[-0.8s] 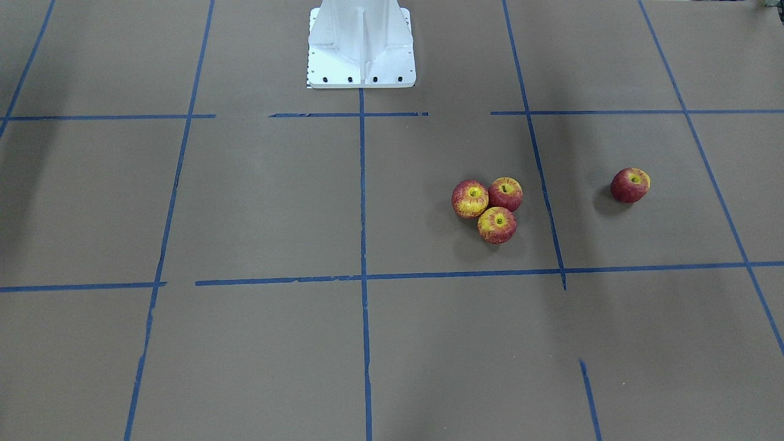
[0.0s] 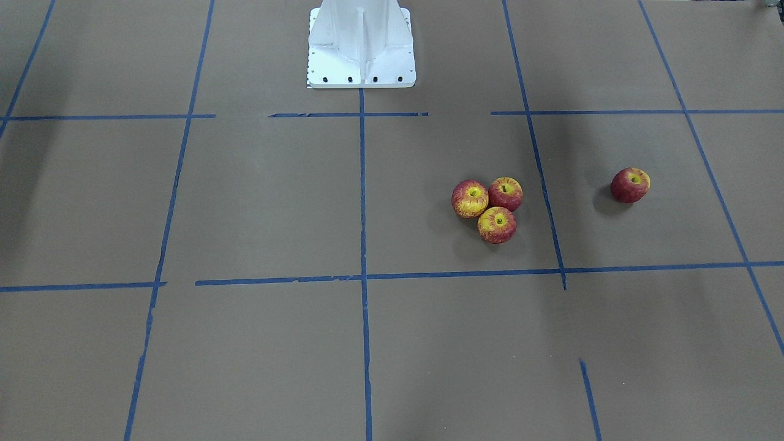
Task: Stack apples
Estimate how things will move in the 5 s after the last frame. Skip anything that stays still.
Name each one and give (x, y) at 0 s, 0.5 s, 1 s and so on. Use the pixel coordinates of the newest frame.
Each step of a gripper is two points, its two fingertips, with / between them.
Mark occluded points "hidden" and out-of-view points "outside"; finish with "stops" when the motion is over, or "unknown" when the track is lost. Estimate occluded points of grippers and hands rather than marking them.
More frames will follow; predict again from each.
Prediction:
red apple: (630, 185) (630, 185) (630, 185) (630, 185) (601, 187) (569, 189) (537, 191) (516, 192) (500, 192) stops
robot's left gripper: outside (704, 186)/(664, 180) (660, 186)/(622, 185) (651, 186)/(614, 186) (642, 186)/(607, 186) (614, 190)/(585, 188) (556, 192)/(524, 191) (514, 192)/(483, 191) (511, 191)/(480, 190) (513, 190)/(476, 189) (530, 184)/(487, 183)

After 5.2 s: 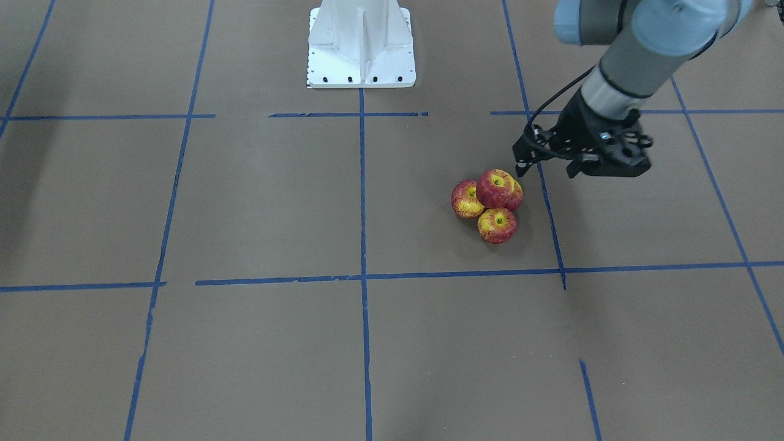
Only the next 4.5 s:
robot's left gripper: (570, 175)/(523, 173) (712, 165)/(657, 157) outside outside outside outside outside stops

